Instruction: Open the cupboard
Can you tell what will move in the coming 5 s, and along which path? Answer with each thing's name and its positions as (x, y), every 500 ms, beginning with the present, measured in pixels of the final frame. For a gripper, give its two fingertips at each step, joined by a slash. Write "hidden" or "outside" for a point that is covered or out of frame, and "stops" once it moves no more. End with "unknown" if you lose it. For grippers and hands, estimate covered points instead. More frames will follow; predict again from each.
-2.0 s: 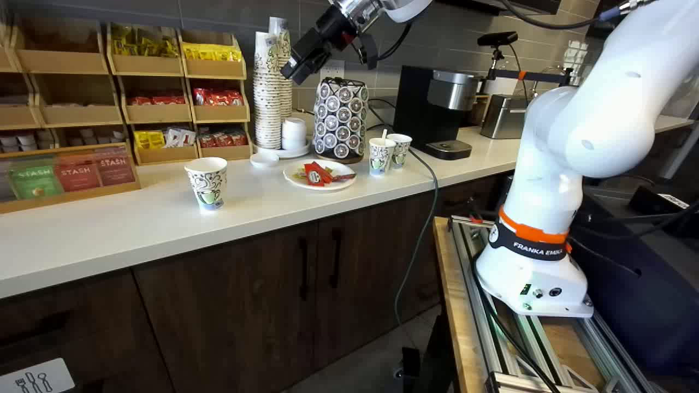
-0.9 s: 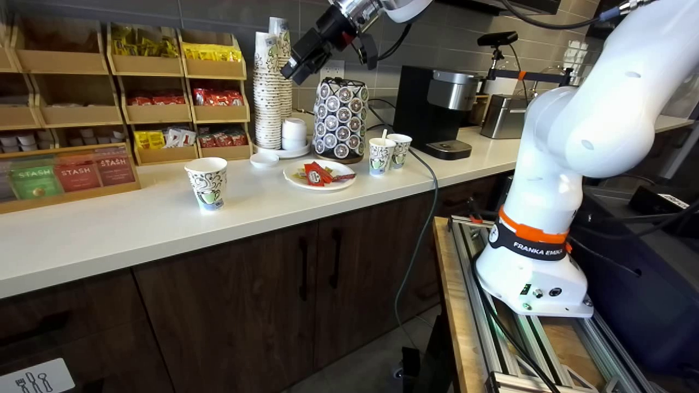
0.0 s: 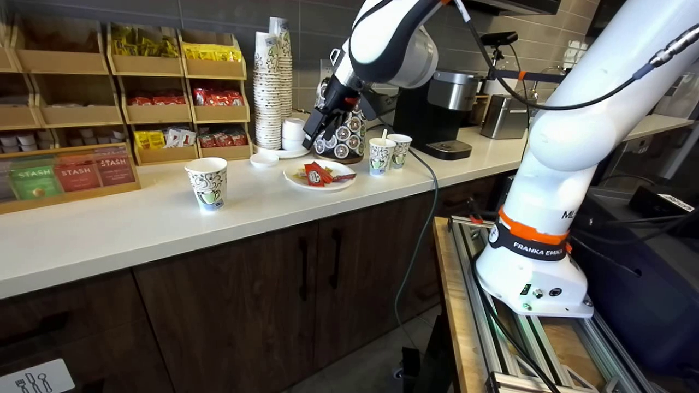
gripper: (325, 139)/(307, 148) (356, 170)/(334, 183) (334, 194)/(307, 202) (330, 218)/(301, 223) (323, 227)/(294, 233) (323, 228)/(294, 233) (320, 243)/(290, 248) (306, 244)/(283, 247) (305, 248)/(298, 249) (308, 255)/(303, 256) (356, 281)/(352, 283)

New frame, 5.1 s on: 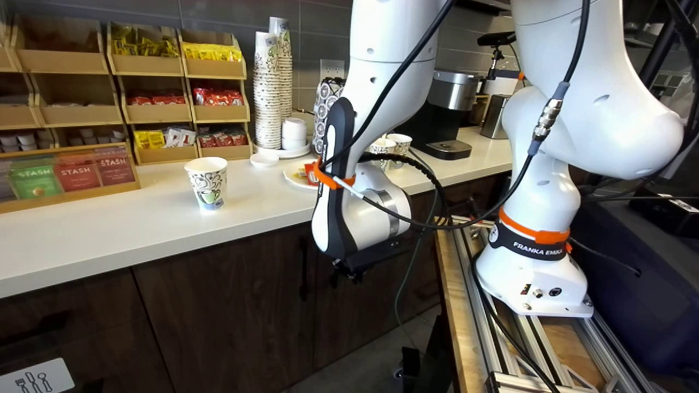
dark wooden cupboard door: (239, 318) (239, 318) (239, 318) (239, 318) (239, 318) (239, 318) (240, 319) (241, 320) (242, 324) (243, 329) (244, 333)
gripper: (359, 281)/(355, 283) (347, 271)/(330, 277) (321, 245)/(288, 252) (316, 245)/(283, 251) (310, 246)/(279, 252) (305, 248)/(282, 251) (304, 250)/(299, 251) (305, 252)/(301, 253) (310, 263)/(306, 264) (315, 276)/(310, 277) (317, 291)/(312, 291)

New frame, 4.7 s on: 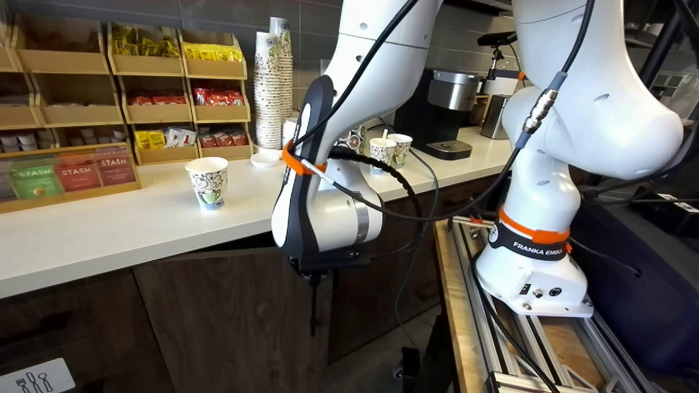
gripper: (316, 284)/(311, 284) (317, 296)/(312, 296) (333, 292)/(314, 292) (384, 289)/(348, 293) (378, 281)/(342, 284) (375, 280)/(341, 284) (362, 268)/(332, 275) (343, 246)/(312, 244) (325, 213)/(307, 208) (323, 214)/(323, 214) (328, 233)/(328, 233)

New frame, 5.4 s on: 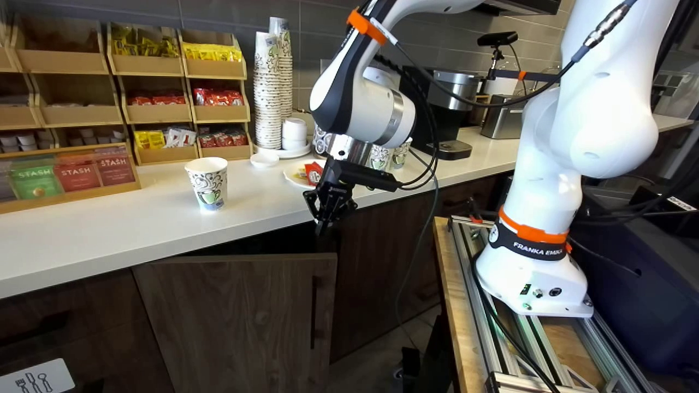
dark wooden cupboard door: (245, 336) (245, 336) (245, 336) (243, 343) (240, 350) (232, 356) (222, 362) (202, 363) (186, 364) stops
gripper: (320, 236)/(320, 236) (318, 235)/(318, 235) (317, 247)/(317, 247) (328, 277)/(327, 277) (325, 298)/(324, 298) (323, 325)/(322, 325) (316, 370)/(316, 370) outside outside (270, 321)/(270, 322) (332, 259)/(322, 262)

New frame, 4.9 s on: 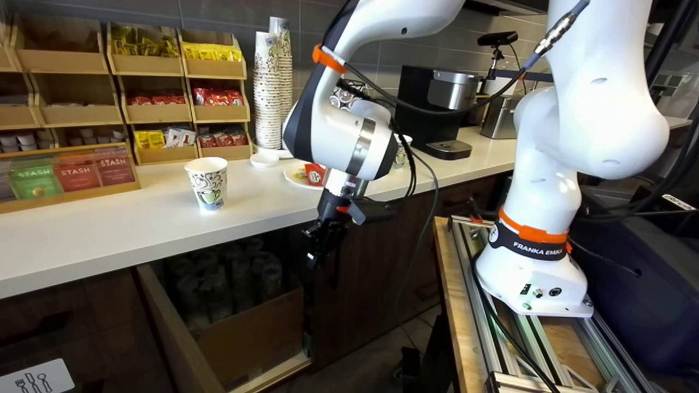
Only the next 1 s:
gripper: (316, 268)/(310, 270) (339, 235)/(316, 236) (343, 196)/(315, 197)

